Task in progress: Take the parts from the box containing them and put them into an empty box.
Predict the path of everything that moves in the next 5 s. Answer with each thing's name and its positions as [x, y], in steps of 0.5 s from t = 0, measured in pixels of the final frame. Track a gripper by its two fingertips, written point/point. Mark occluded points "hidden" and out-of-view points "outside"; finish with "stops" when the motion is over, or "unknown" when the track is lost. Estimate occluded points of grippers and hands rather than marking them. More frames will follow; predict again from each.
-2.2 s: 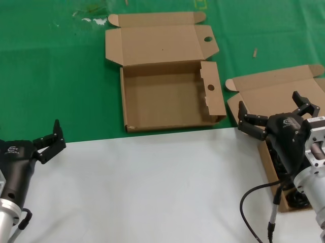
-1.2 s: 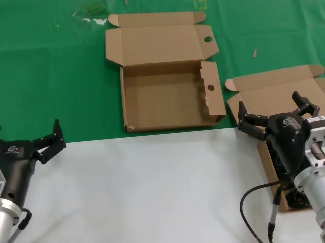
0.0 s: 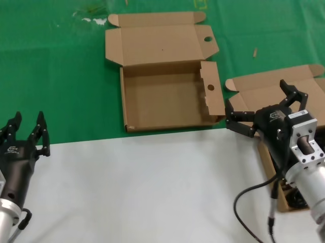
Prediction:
bundled black power cable: hidden hidden hidden hidden hidden [316, 165] [316, 165] [316, 165] [316, 165] [315, 161] [311, 142]
robot's left gripper: [16, 114]/[41, 114] [25, 113]/[33, 113] stops
robot's right gripper: [226, 101]/[278, 83] [229, 135]/[269, 95] [249, 154]/[274, 102] [254, 166]/[266, 107] [271, 201]/[269, 143] [293, 199]/[290, 143] [306, 198]/[300, 143] [306, 196]/[297, 143] [306, 189]/[297, 142] [304, 182]/[298, 150] [303, 174]/[300, 160]

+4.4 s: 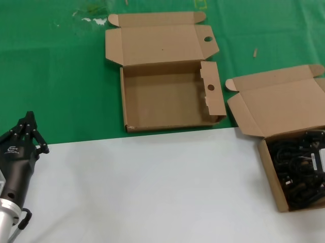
bundled black power cable: [316, 165] [311, 146] [307, 126] [303, 107] [232, 76] [193, 71] [173, 82] [158, 92] [159, 96] stops
robot's right gripper: [305, 184]/[298, 148] [303, 176]/[300, 158] [308, 158]/[306, 148] [283, 117]/[281, 108] [211, 79]/[209, 69] [155, 77]/[153, 68] [143, 85]/[141, 76] [145, 90]/[140, 70] [121, 63]/[127, 22] [120, 58]/[136, 3] [124, 63]/[151, 9]

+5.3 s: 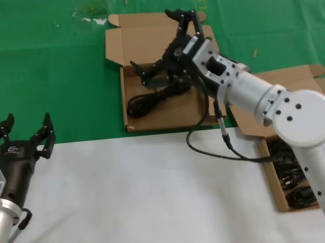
robot's left gripper: [17, 114]/[40, 114] [5, 118]/[50, 117] outside/[54, 120] stops
robot's right gripper: [132, 65]/[165, 16] [155, 70]/[197, 32] [186, 80]/[234, 54] [223, 95]/[274, 81] [240, 104]/[292, 95] stops

